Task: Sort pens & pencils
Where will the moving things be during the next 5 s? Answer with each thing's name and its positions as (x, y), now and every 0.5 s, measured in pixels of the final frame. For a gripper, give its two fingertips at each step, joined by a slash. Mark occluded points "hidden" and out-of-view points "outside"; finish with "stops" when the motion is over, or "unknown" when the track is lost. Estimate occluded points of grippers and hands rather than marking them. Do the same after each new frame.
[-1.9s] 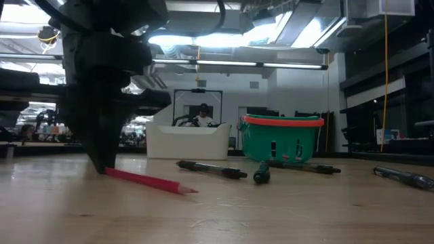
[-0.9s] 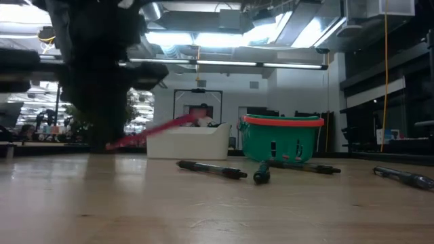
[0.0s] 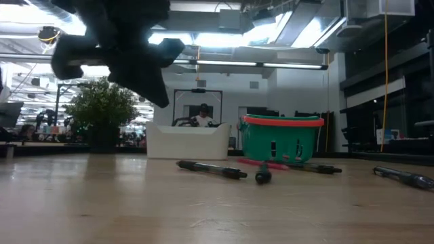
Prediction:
robot's left gripper: (166, 106)/(166, 106) (162, 121)/(158, 123) (145, 133)/(142, 135) (129, 116)/(128, 119) (127, 91)/(126, 93) (127, 88)/(126, 90) stops
robot's right gripper: outside (252, 15)/(256, 15) (269, 51)/(273, 52) (266, 78)/(270, 80) (243, 120)/(248, 121) (235, 120)/(240, 121) (233, 119)/(240, 122) (227, 124)/(244, 129) (240, 150)/(254, 150) (239, 149)/(255, 151) (254, 153)/(273, 154)

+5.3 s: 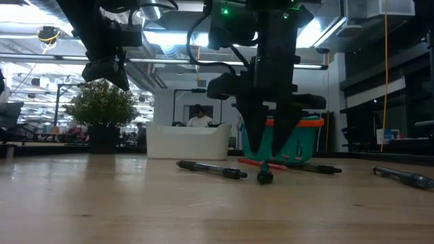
red pencil: (263, 163) (262, 164) (262, 164) (262, 164) (254, 164) (250, 164) (244, 161) (235, 163) stops
black pen: (264, 174) (264, 174) (264, 174) (264, 174) (265, 174) (266, 174) (261, 174) (255, 174) stops
robot's right gripper: (253, 154)/(273, 155) (254, 167)/(273, 167) (252, 169)/(272, 169) (257, 177)/(273, 177) (259, 177)/(266, 177) (257, 169)/(259, 169) (252, 164)/(253, 164) (252, 144)/(252, 144) (225, 142)/(236, 144) (228, 164)/(241, 165) (238, 176)/(247, 177)

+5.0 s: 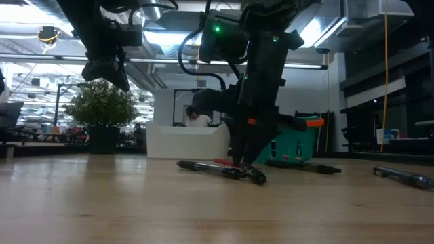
red pencil: (233, 163) (246, 161) (259, 159) (270, 152) (270, 124) (270, 102) hidden hidden hidden hidden hidden
robot's right gripper: (238, 176)/(247, 177) (249, 179)/(252, 179) (266, 176)/(269, 176) (271, 160)/(274, 159) (266, 150)/(269, 150) (271, 95)/(274, 95) (271, 101)/(273, 101) (279, 111)/(281, 111) (280, 133)/(282, 132) (279, 134)/(284, 131) (264, 100)/(271, 97)

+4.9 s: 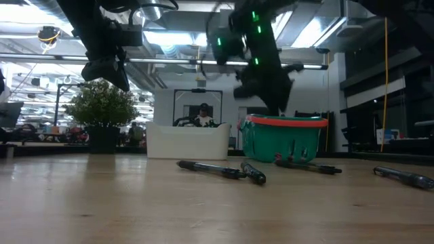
black pen: (308, 167) (308, 167) (308, 167) (308, 167) (308, 167) (298, 167) (285, 168) stops
black pen: (405, 178) (405, 178) (405, 178) (405, 178) (405, 178) (389, 177) (370, 176) (367, 176) (367, 176) (370, 176) (373, 176)
robot's right gripper: (277, 115)/(283, 111) (251, 73)/(261, 74) (333, 110)/(345, 108) (374, 124)/(392, 119) (399, 128)/(422, 122) (423, 187)/outside (416, 153)/outside (349, 131)/(368, 129) (378, 131)/(390, 128) (375, 189)/(384, 185) (372, 194)/(381, 189)

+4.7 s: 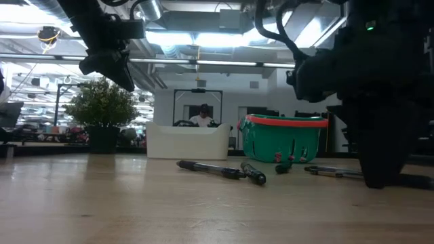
black pen: (373, 176) (373, 176) (379, 178) (372, 178) (338, 166) (286, 131) (230, 91) (208, 96) (195, 113) (195, 117) (194, 122)
robot's left gripper: (133, 89)/(132, 91) (133, 89)/(132, 91) (133, 89)/(133, 90) (134, 88)/(133, 90) (134, 88)/(133, 90) (131, 91)/(130, 93) (120, 89)/(118, 91) (118, 89)/(117, 91) (118, 89)/(118, 91) (120, 88)/(120, 90) (124, 87)/(123, 90)
robot's right gripper: (378, 208)/(387, 203) (364, 158)/(373, 154) (370, 189)/(379, 184) (368, 190)/(375, 186) (345, 179)/(348, 178) (305, 92)/(308, 92) (232, 84)/(234, 84) (208, 87)/(210, 88) (197, 113)/(199, 114) (200, 125)/(201, 125) (199, 125)/(200, 125)

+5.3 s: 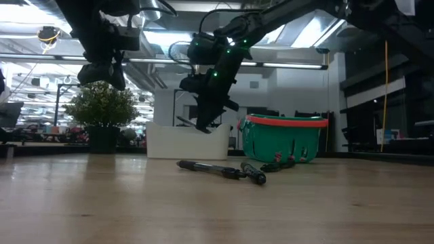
black pen: (254, 174) (254, 174) (254, 174) (254, 174) (254, 174) (254, 174) (254, 174) (254, 174) (259, 174) (268, 174) (290, 171)
black pen: (194, 125) (195, 135) hidden hidden hidden hidden hidden hidden hidden hidden hidden
robot's left gripper: (124, 87)/(123, 90) (124, 87)/(123, 90) (124, 87)/(123, 90) (124, 87)/(123, 90) (131, 91)/(129, 93) (137, 130)/(133, 132) (164, 83)/(158, 86) (190, 122)/(178, 128) (195, 131)/(183, 136) (200, 162)/(187, 168) (206, 161)/(195, 167)
robot's right gripper: (198, 127)/(199, 127) (198, 139)/(200, 139) (192, 136)/(195, 137) (196, 104)/(199, 104) (252, 50)/(255, 47) (260, 28)/(263, 27) (260, 27)/(263, 26) (260, 27)/(262, 26) (259, 27)/(262, 25) (258, 26)/(261, 25) (256, 25)/(258, 24)

